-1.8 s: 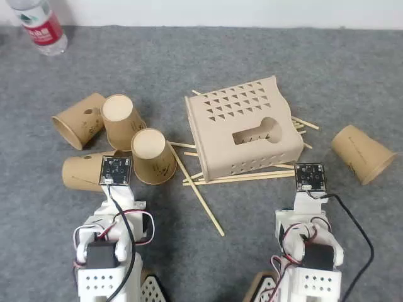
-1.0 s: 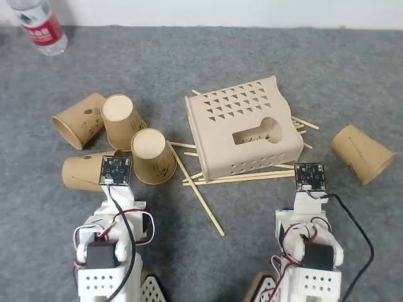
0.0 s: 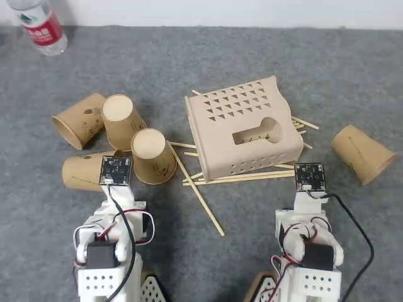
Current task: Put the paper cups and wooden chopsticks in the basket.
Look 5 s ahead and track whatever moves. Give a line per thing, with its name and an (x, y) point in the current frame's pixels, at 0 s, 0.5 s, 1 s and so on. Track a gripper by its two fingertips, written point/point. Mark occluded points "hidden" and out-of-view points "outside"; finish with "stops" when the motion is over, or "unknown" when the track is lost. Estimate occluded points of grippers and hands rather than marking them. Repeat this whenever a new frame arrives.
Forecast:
beige plastic basket: (243, 129) (243, 129) (243, 129) (243, 129) (243, 129) (243, 129) (241, 129) (257, 113) (279, 100) (270, 128) (261, 154)
wooden chopstick: (239, 114) (239, 114) (239, 114) (239, 114) (239, 114) (239, 114) (238, 114) (239, 113) (242, 112) (243, 109) (244, 107)
wooden chopstick: (222, 150) (222, 150) (222, 150) (222, 150) (222, 150) (222, 150) (222, 150) (220, 148) (218, 143) (218, 140) (218, 137)
left gripper: (117, 187)/(123, 187) (115, 185)/(122, 185) (113, 182)/(120, 183) stops
right gripper: (300, 190)/(307, 190) (299, 180)/(306, 178) (297, 170)/(305, 166) (305, 150)/(319, 143) (297, 124)/(319, 113) (279, 121)/(302, 110) (279, 119)/(293, 112) (285, 103)/(293, 98) (294, 85)/(303, 80) (299, 100)/(312, 92) (304, 117)/(321, 105)

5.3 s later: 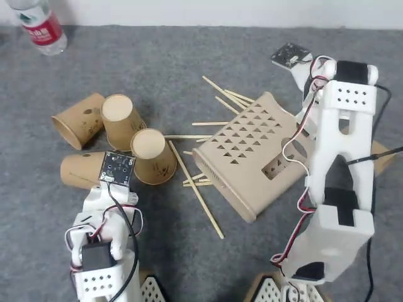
beige plastic basket: (261, 154) (261, 154) (273, 128) (292, 85) (267, 95) (257, 114) (258, 116) (251, 118) stops
brown paper cup: (364, 154) (364, 154) (364, 154) (364, 154) (364, 154) (364, 154) (364, 154) (364, 154) (364, 154) (366, 153) (375, 144)
wooden chopstick: (218, 137) (218, 137) (219, 127) (221, 111) (222, 108) (224, 104) stops
wooden chopstick: (238, 160) (238, 160) (244, 145) (254, 121) (254, 121) (254, 120) (254, 116) stops
right gripper: (301, 136)/(324, 121) (297, 140)/(310, 131) (297, 119)/(305, 112) (298, 81)/(305, 74) (270, 98)/(277, 92) (259, 123)/(267, 116) (257, 118)/(275, 104) (278, 97)/(310, 77) (373, 155)/(400, 159) (361, 171)/(390, 177) (363, 162)/(392, 167)

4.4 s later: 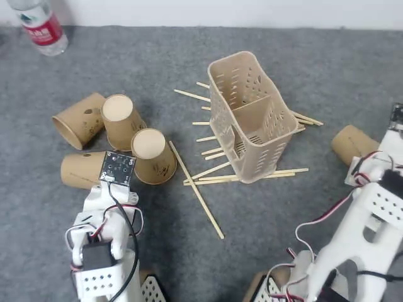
brown paper cup: (364, 154) (373, 146) (382, 138) (378, 121) (324, 69) (263, 59) (261, 85) (283, 81) (289, 104) (268, 115) (255, 125)
right gripper: (360, 172)/(389, 179) (362, 163)/(392, 169) (365, 154)/(395, 159) (358, 139)/(389, 139) (314, 96)/(352, 80) (264, 84)/(296, 59) (262, 108)/(291, 82) (284, 114)/(319, 86) (284, 139)/(320, 110) (285, 137)/(321, 107) (254, 111)/(283, 92)

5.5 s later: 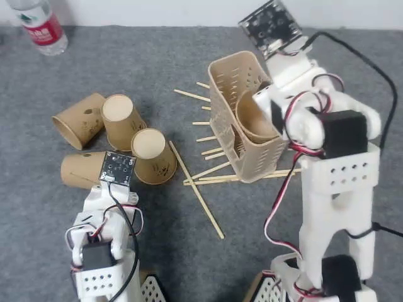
brown paper cup: (81, 120) (81, 120) (81, 120) (81, 120) (81, 120) (76, 113) (67, 106) (59, 106) (59, 106) (59, 107) (48, 110)
left gripper: (112, 181)/(118, 181) (105, 182)/(111, 182) (86, 171)/(95, 170) (49, 144)/(64, 138) (52, 133)/(73, 125) (56, 128)/(76, 118) (51, 116)/(69, 104) (42, 108)/(58, 92) (48, 124)/(62, 103) (50, 125)/(63, 102) (49, 114)/(58, 100)
right gripper: (263, 84)/(288, 70) (283, 104)/(306, 93) (289, 124)/(308, 116) (273, 145)/(286, 138) (270, 150)/(281, 142) (269, 150)/(280, 142) (264, 152)/(276, 145) (263, 153)/(275, 145) (263, 153)/(275, 145) (258, 156)/(269, 148) (254, 158)/(265, 150)

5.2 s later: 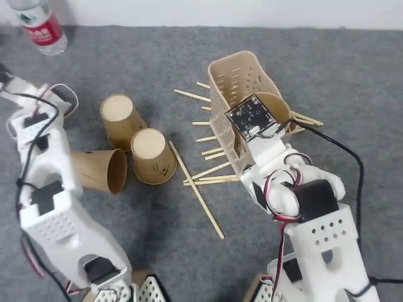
brown paper cup: (42, 112) (26, 58) (137, 58) (233, 62) (257, 89) (260, 112) stops
left gripper: (48, 108)/(55, 101) (33, 57)/(40, 50) (139, 66)/(146, 65) (232, 78)/(239, 81) (262, 100)/(278, 110) (228, 96)/(264, 111) (129, 84)/(166, 94) (79, 107)/(111, 116) (90, 105)/(129, 112) (100, 103)/(144, 109) (100, 99)/(144, 104)
right gripper: (254, 158)/(265, 150) (270, 152)/(282, 145) (323, 153)/(334, 156) (365, 153)/(375, 165) (366, 153)/(376, 165) (367, 153)/(377, 165) (362, 151)/(372, 165) (352, 149)/(365, 165) stops

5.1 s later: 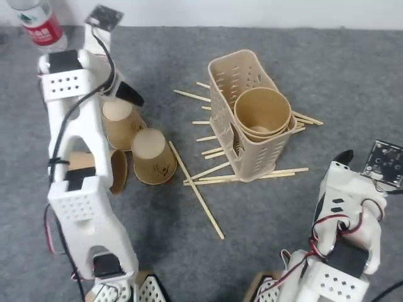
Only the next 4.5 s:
brown paper cup: (123, 123) (122, 123) (122, 123) (116, 111) (110, 67) (147, 33) (180, 37) (211, 64) (211, 116) (202, 155)
left gripper: (100, 98)/(144, 103) (100, 107)/(138, 117) (100, 115)/(132, 127) (97, 104)/(125, 115) (90, 62)/(120, 73) (121, 30)/(158, 38) (147, 40)/(192, 48) (173, 71)/(223, 85) (168, 126)/(216, 148) (159, 164)/(204, 192)
right gripper: (351, 150)/(364, 166) (351, 150)/(364, 166) (351, 150)/(364, 166) (349, 150)/(363, 165) (337, 147)/(354, 156) (313, 130)/(331, 133) (285, 111)/(310, 107) (268, 120)/(298, 108) (248, 155)/(273, 133) (226, 186)/(254, 150)

